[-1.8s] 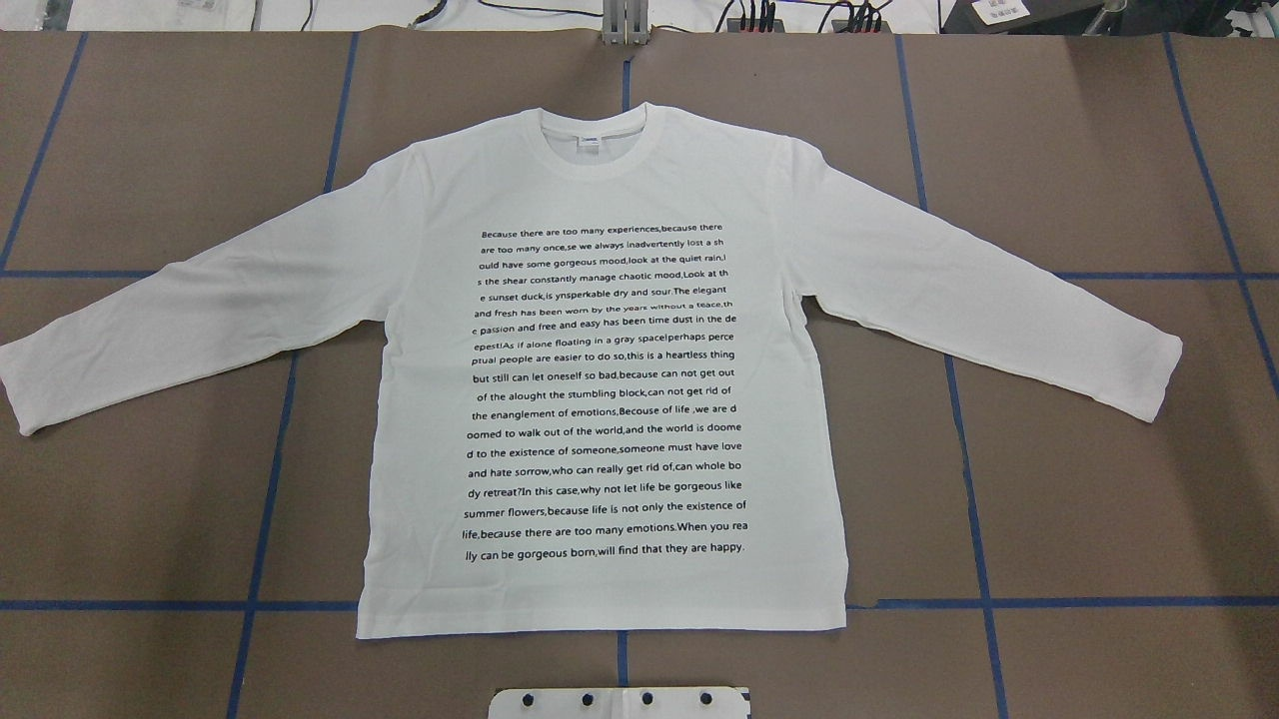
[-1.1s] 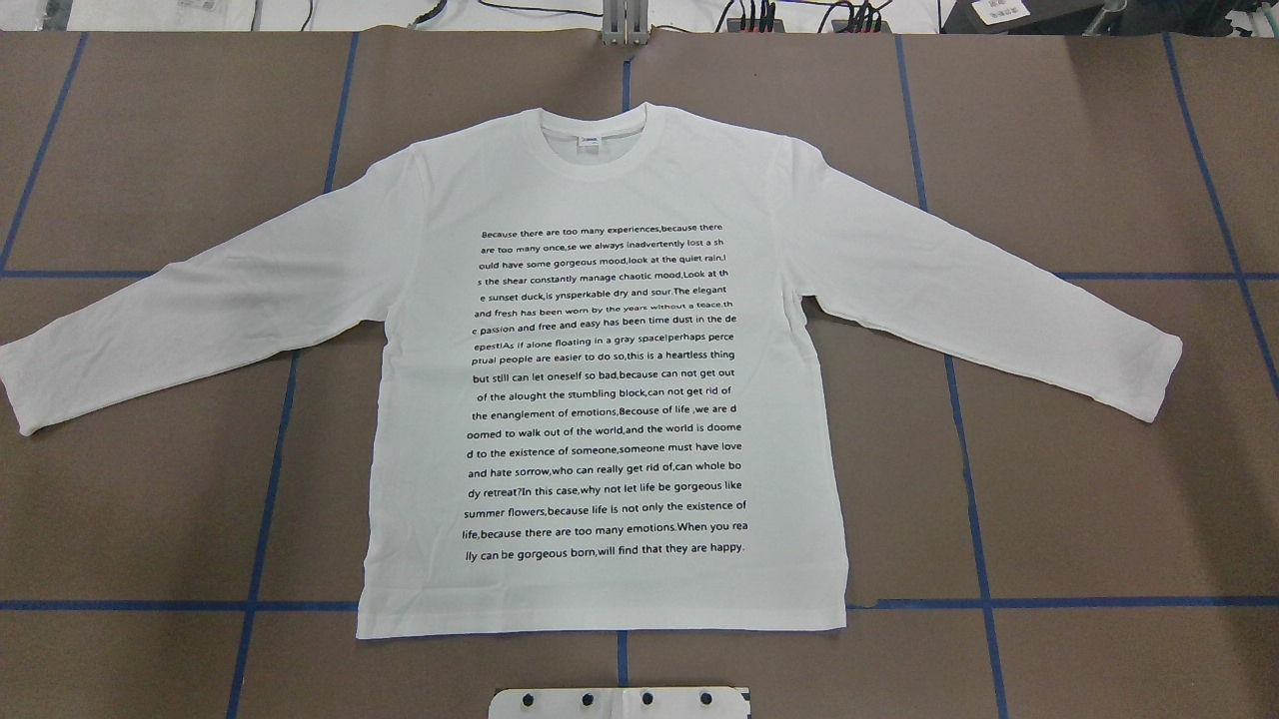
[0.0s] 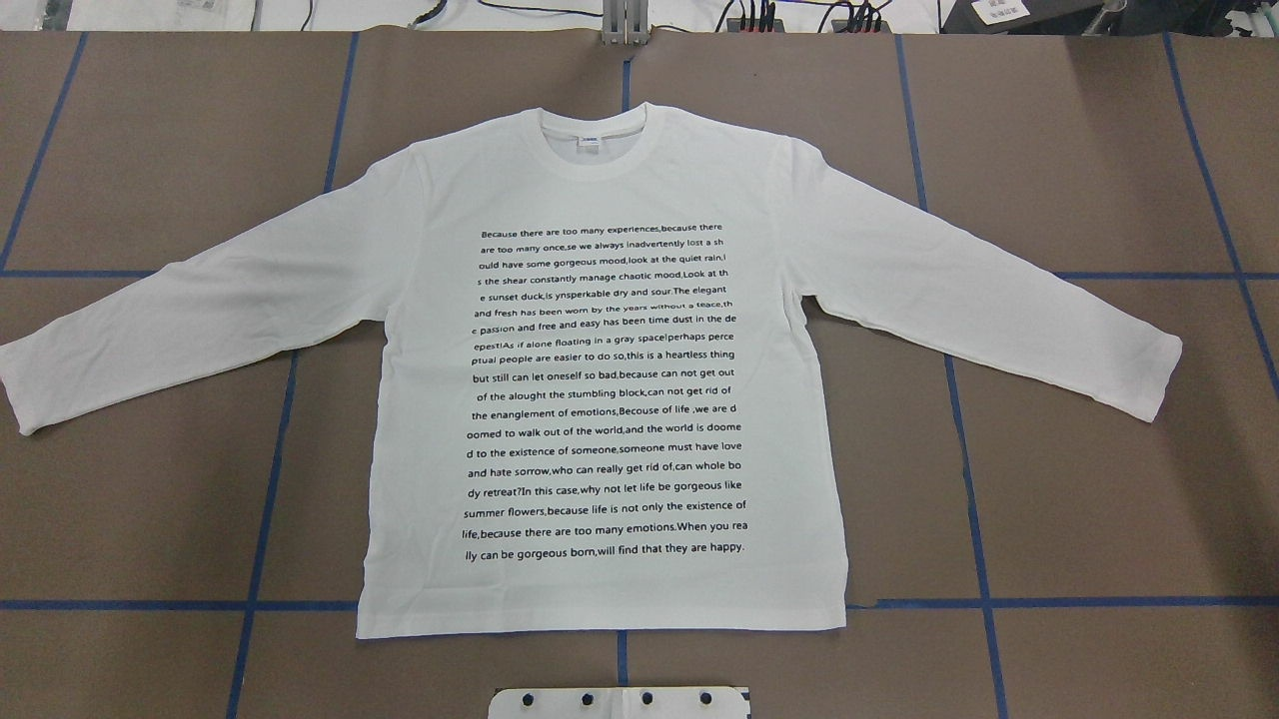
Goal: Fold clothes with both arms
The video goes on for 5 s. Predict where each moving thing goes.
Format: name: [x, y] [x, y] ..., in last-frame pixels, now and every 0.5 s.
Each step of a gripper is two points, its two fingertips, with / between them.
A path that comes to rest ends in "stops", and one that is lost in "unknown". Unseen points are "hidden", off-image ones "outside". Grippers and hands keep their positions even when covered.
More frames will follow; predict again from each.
white long-sleeve printed shirt: [594, 362] [594, 362] [594, 362] [594, 362] [594, 362] [594, 362] [594, 362] [590, 358] [585, 355] [573, 354] [558, 356]
robot's right gripper: outside [1264, 305]/outside [1159, 330]/[1220, 330] [1139, 328]/[1188, 328] [1142, 334]/[1186, 334] [1147, 336]/[1159, 336] [1153, 313]/[1154, 313] [1139, 244]/[1140, 244] [1040, 155]/[1041, 155] [876, 92]/[878, 92] [699, 61]/[701, 62]

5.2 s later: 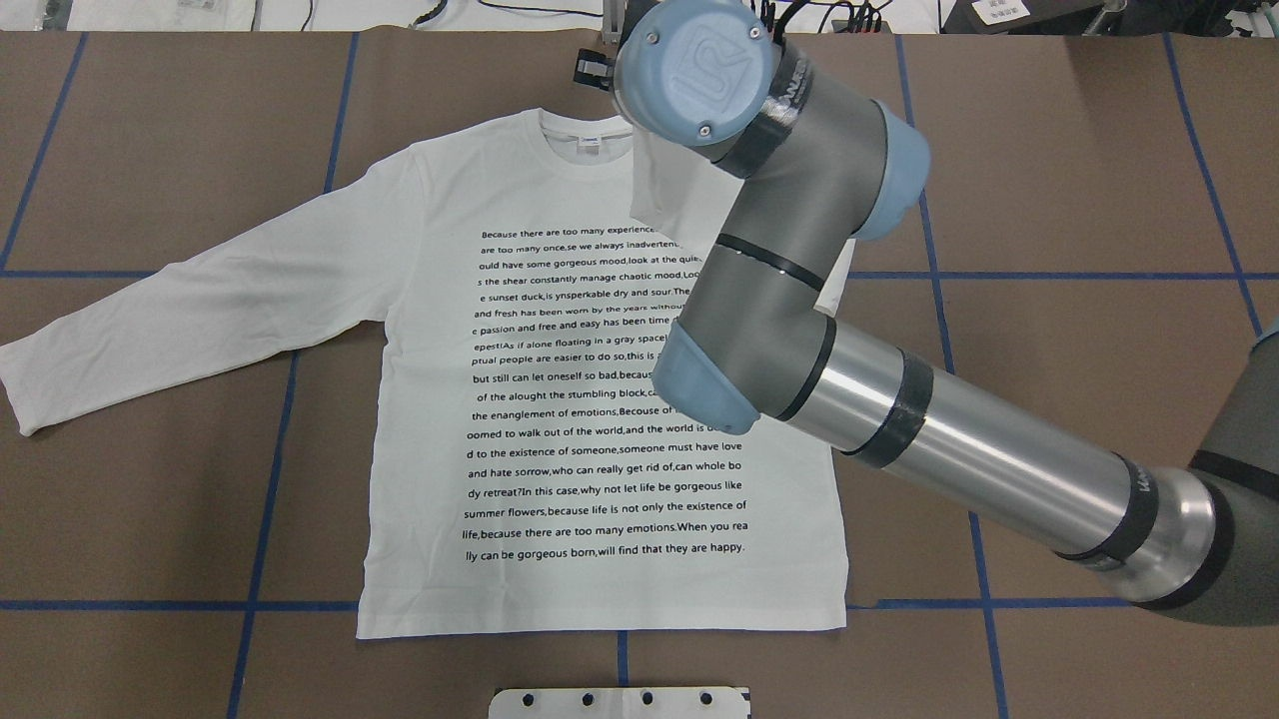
robot's left gripper: outside outside outside outside outside outside outside outside/[35, 333] [9, 363]/[69, 395] outside/[53, 433] [11, 403]/[56, 430]
robot's right gripper: [633, 86]/[635, 86] [490, 100]/[492, 101] [457, 158]/[459, 159] [417, 174]/[457, 181] [426, 153]/[512, 172] [638, 125]/[723, 133] [956, 143]/[1043, 128] [1155, 209]/[1234, 185] [1175, 221]/[1255, 197] stops

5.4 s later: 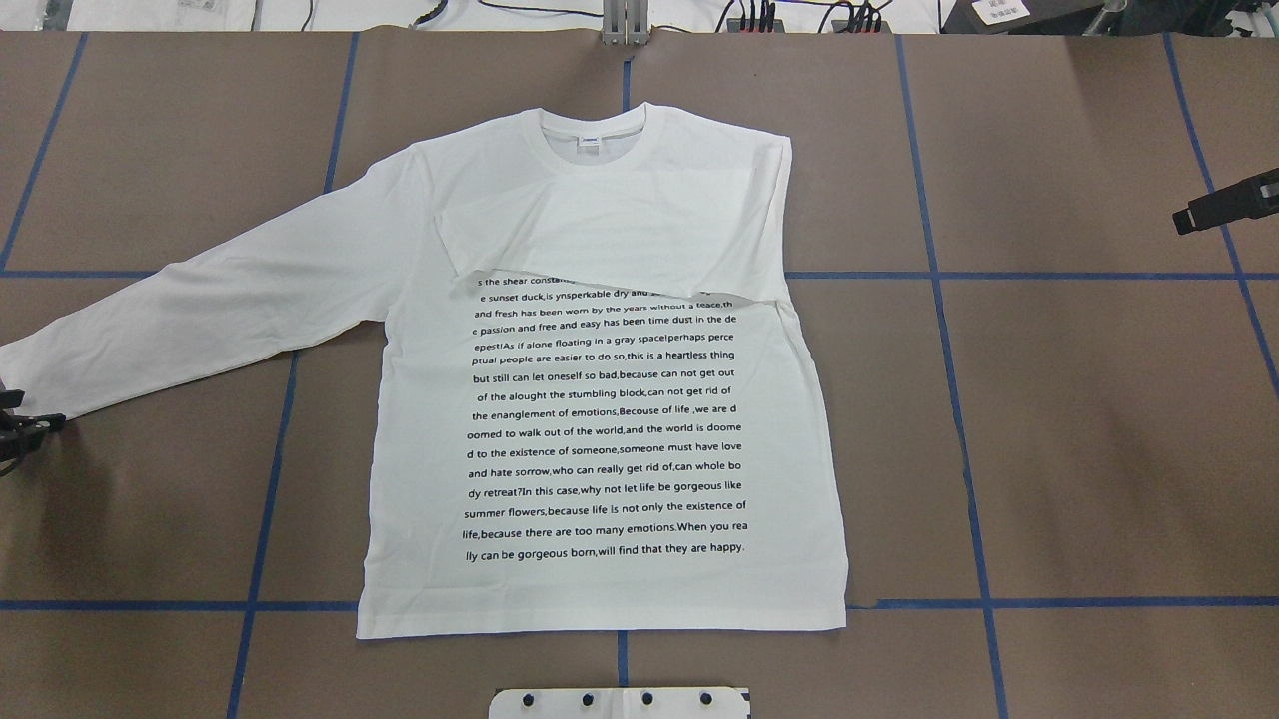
white long-sleeve printed shirt: [544, 369] [545, 369] [549, 369] [559, 367] [571, 368] [583, 372] [593, 377] stops
robot's left gripper: [23, 400]/[64, 424] [50, 407]/[57, 411] [94, 384]/[96, 386] [203, 278]/[205, 279] [364, 163]/[366, 163] [547, 154]/[549, 154] [667, 237]/[670, 237] [718, 301]/[722, 302] [691, 302]/[741, 312] [508, 212]/[571, 244] [286, 130]/[335, 183]
robot's right gripper: [1178, 224]/[1257, 201] [1175, 220]/[1254, 197] [1174, 218]/[1253, 196] [1174, 218]/[1253, 195] [1174, 219]/[1254, 197] [1174, 219]/[1253, 198] [1173, 220]/[1253, 198] [1173, 221]/[1253, 199] [1132, 204]/[1211, 186] [894, 195]/[975, 188] [722, 228]/[807, 227]

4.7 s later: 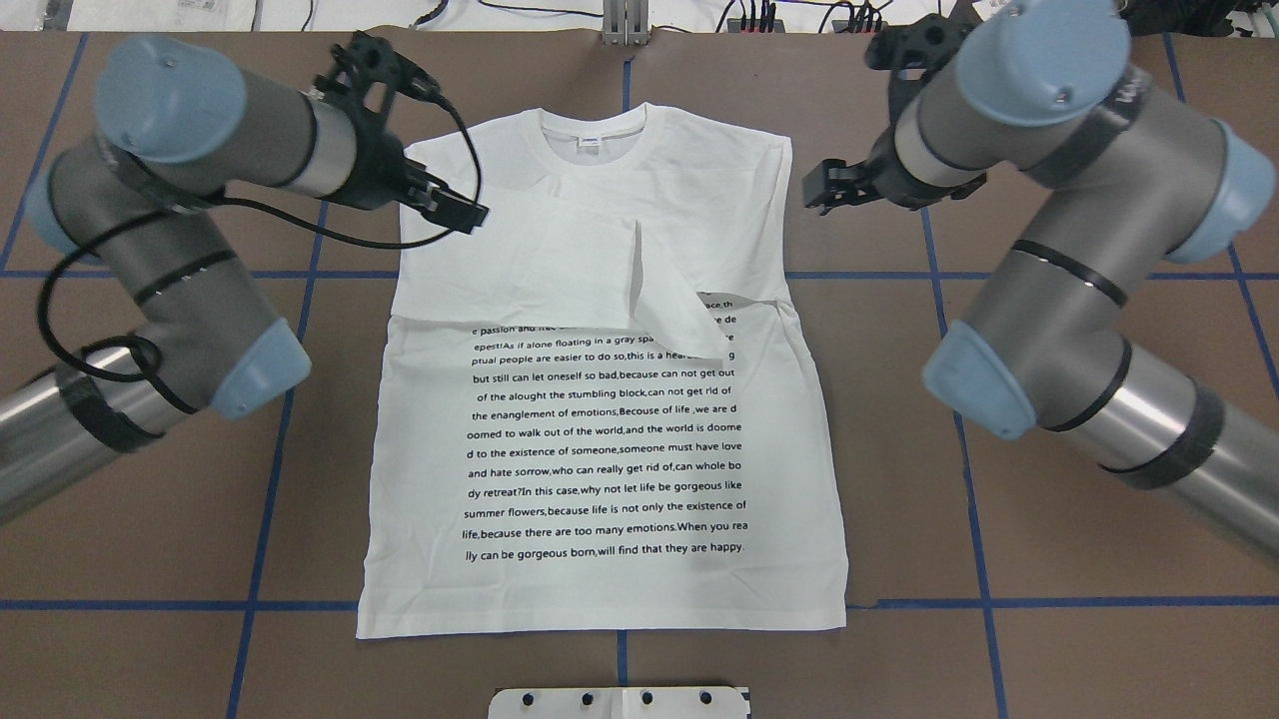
robot's left gripper: [432, 179]/[490, 218] [232, 120]/[280, 177] [199, 119]/[246, 178] [197, 119]/[244, 177] [197, 121]/[245, 179] [198, 123]/[246, 180] [201, 123]/[250, 179] [218, 139]/[272, 186] [233, 274]/[300, 306] [298, 437]/[369, 451] [339, 556]/[415, 562]
robot's right gripper: [827, 206]/[910, 202] [673, 234]/[755, 236] [611, 259]/[684, 263] [614, 290]/[682, 293] [669, 297]/[733, 284] [784, 219]/[844, 183] [796, 178]/[863, 145] [856, 259]/[938, 248] [881, 383]/[962, 389] [899, 483]/[982, 487] [891, 516]/[976, 521]

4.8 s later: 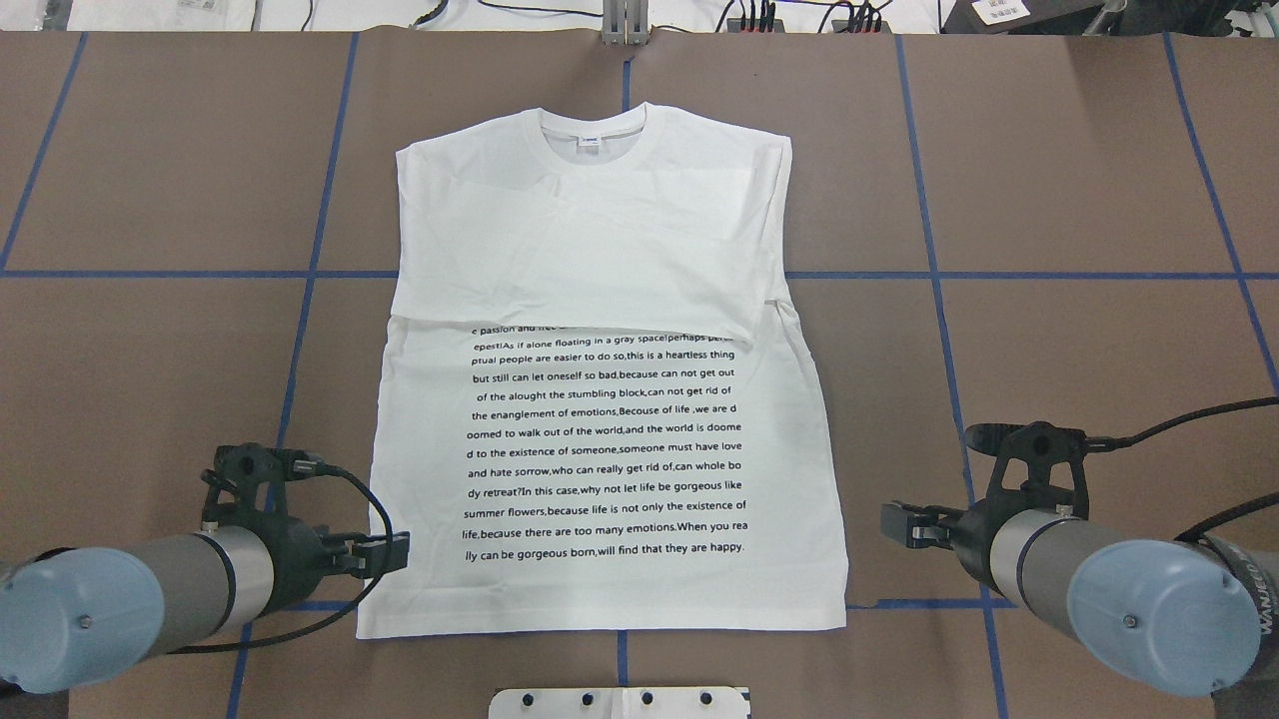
robot's left gripper: [331, 527]/[406, 534] [338, 574]/[410, 579] [355, 593]/[392, 597] [358, 611]/[394, 615] [361, 619]/[391, 623] [373, 612]/[375, 612] [386, 598]/[387, 598] [405, 592]/[405, 592] [410, 582]/[411, 582] stops
robot's right gripper: [896, 509]/[982, 515] [883, 519]/[968, 523] [882, 519]/[966, 523] [882, 519]/[966, 524] [882, 520]/[966, 524] [880, 524]/[964, 528] [861, 537]/[944, 541] [847, 561]/[929, 568] [805, 584]/[872, 589] [809, 609]/[856, 611] [824, 616]/[848, 616]

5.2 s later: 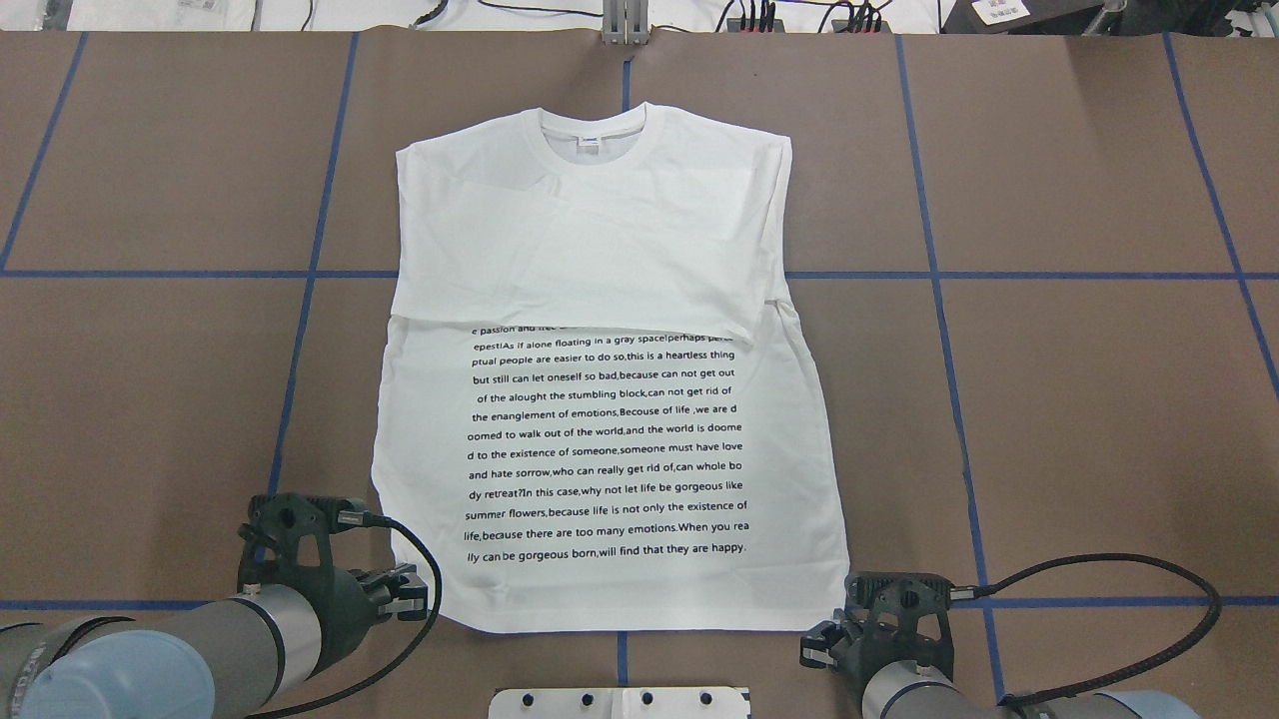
white long-sleeve printed shirt: [602, 382] [627, 401] [654, 449] [657, 399] [642, 323] [644, 309] [647, 306] [644, 304] stops
robot's left gripper: [413, 572]/[414, 572] [414, 572]/[414, 572] [367, 591]/[367, 591] [396, 461]/[397, 461] [387, 309]/[388, 309] [393, 204]/[393, 204] [407, 190]/[408, 190] [431, 180]/[431, 180] [432, 177]/[433, 177] [435, 178]/[441, 179] [407, 231]/[467, 242]
robot's right gripper: [838, 617]/[841, 617] [889, 624]/[892, 624] [970, 645]/[973, 646] [991, 532]/[994, 533] [978, 388]/[982, 388] [921, 294]/[924, 294] [905, 237]/[907, 237] [844, 184]/[846, 184] [839, 185]/[841, 185] [824, 183]/[840, 182] [804, 181]/[876, 181]

